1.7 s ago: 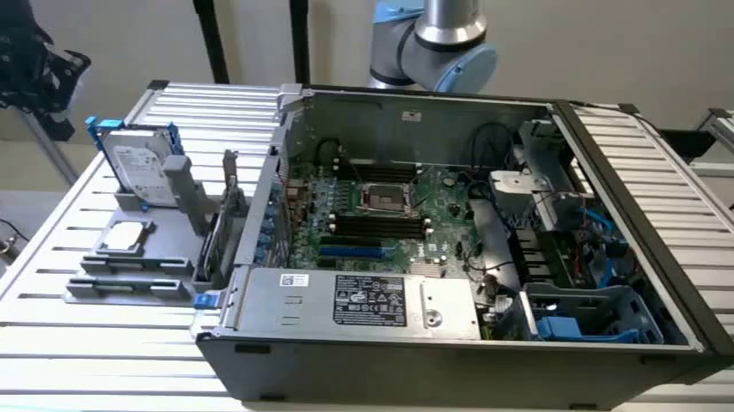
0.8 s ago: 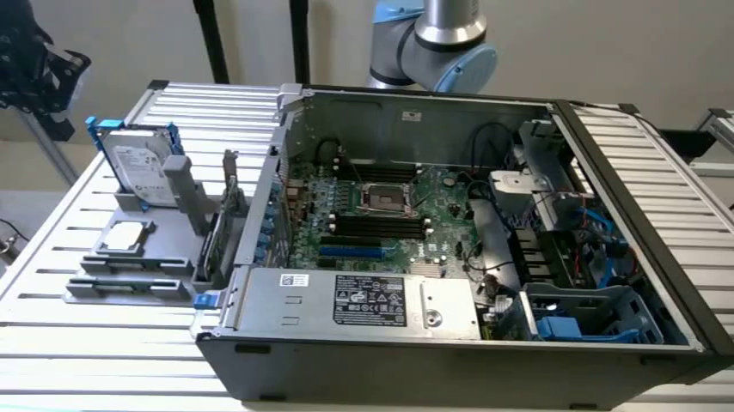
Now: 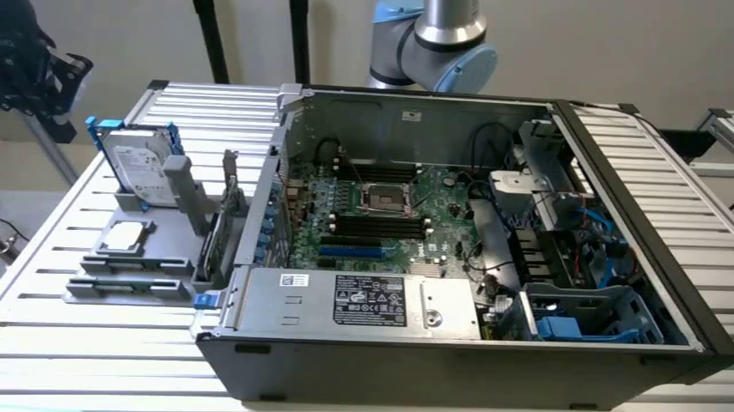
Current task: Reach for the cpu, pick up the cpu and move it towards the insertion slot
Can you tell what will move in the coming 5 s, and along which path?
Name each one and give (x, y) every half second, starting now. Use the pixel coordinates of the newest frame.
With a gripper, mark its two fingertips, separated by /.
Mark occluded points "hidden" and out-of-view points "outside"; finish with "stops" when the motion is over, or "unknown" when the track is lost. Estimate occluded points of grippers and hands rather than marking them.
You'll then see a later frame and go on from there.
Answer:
black two-finger gripper: (63, 142)/(72, 134) (66, 144)/(75, 136) (67, 145)/(75, 137) (65, 147)/(75, 138) (65, 147)/(75, 138) (60, 146)/(77, 141) (51, 144)/(82, 145) (43, 142)/(89, 144) (40, 146)/(97, 149) (44, 152)/(102, 154) (48, 158)/(106, 159)

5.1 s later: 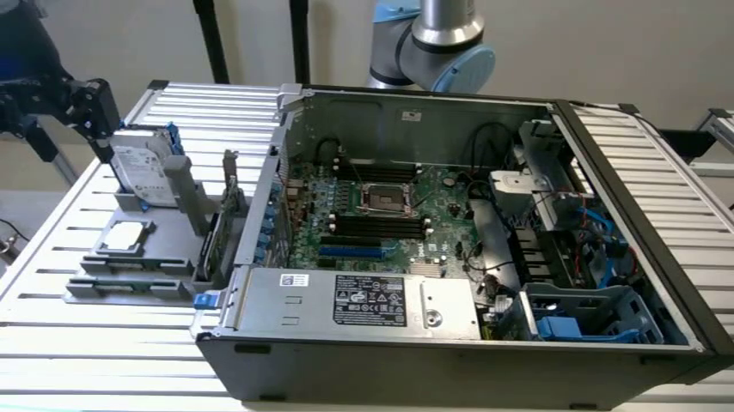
black two-finger gripper: (49, 159)/(107, 160) (53, 164)/(109, 166) (56, 170)/(111, 171) (59, 175)/(114, 176) (64, 181)/(117, 182) (67, 186)/(119, 187) (69, 191)/(122, 192) (72, 196)/(124, 197) (75, 200)/(126, 202) (78, 205)/(128, 206) (81, 209)/(131, 210)

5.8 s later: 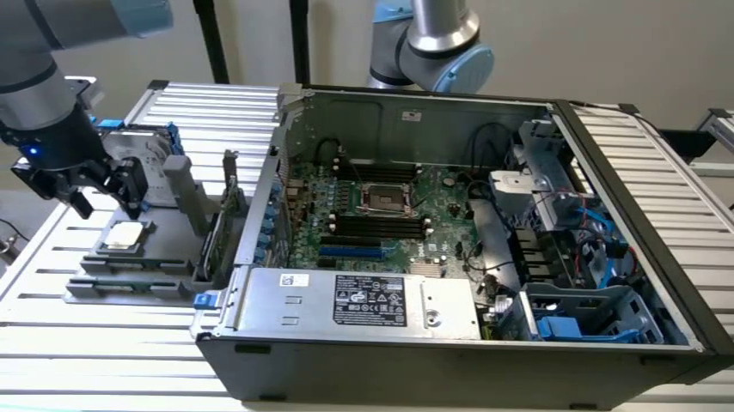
black two-finger gripper: (86, 215)/(134, 216) (89, 220)/(137, 221) (92, 225)/(139, 226) (95, 229)/(142, 231) (98, 232)/(144, 234) stops

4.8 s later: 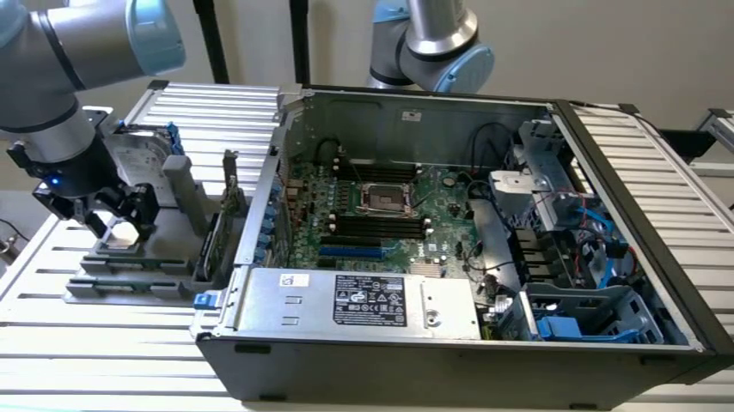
silver square CPU: (123, 236) (123, 236) (123, 236) (123, 236) (122, 234) (119, 229) (116, 224) (113, 218) (107, 208) (101, 197) (104, 184)
black two-finger gripper: (101, 235)/(146, 237) (102, 235)/(145, 237) (105, 237)/(142, 238) (107, 237)/(142, 239) (107, 235)/(140, 237) (104, 230)/(137, 232) (101, 225)/(134, 227) (98, 221)/(131, 222) (91, 211)/(125, 212) (85, 199)/(121, 200) (87, 187)/(124, 189)

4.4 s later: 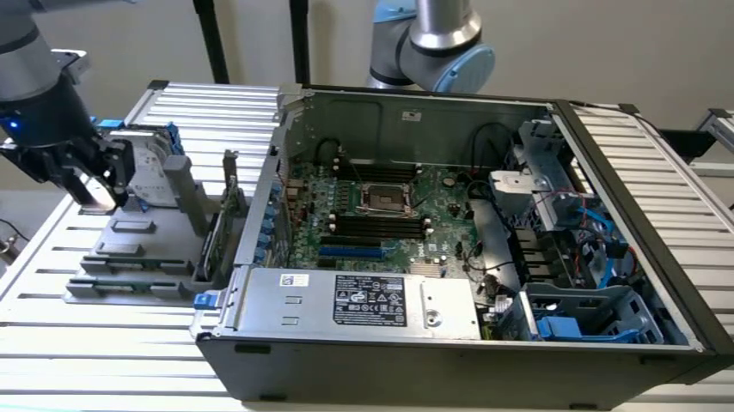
silver square CPU: (101, 199) (103, 187) (110, 175) (118, 162) (131, 152) (143, 141) (163, 139) (182, 137) (202, 136) (222, 135) (242, 134)
black two-finger gripper: (85, 201)/(120, 203) (86, 189)/(124, 191) (91, 177)/(131, 179) (99, 164)/(141, 166) (111, 152)/(154, 154) (123, 141)/(167, 143) (142, 139)/(187, 141) (162, 137)/(206, 140) (181, 136)/(226, 139) (201, 135)/(246, 138) (221, 134)/(265, 137)

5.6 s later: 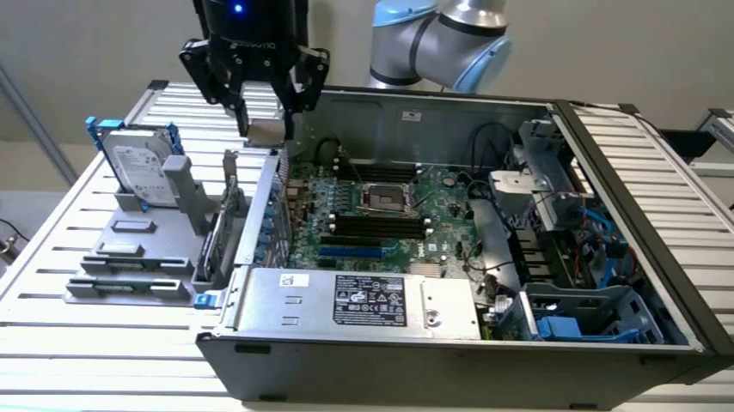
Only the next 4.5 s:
silver square CPU: (266, 133) (286, 133) (306, 134) (326, 135) (346, 136) (366, 138) (381, 135) (386, 127) (389, 121) (391, 117)
black two-finger gripper: (244, 133)/(289, 136) (264, 134)/(309, 138) (284, 135)/(329, 139) (305, 136)/(349, 140) (325, 137)/(368, 141) (345, 139)/(388, 143) (360, 137)/(402, 140) (366, 129)/(406, 132) (370, 122)/(409, 126) (371, 120)/(409, 122)

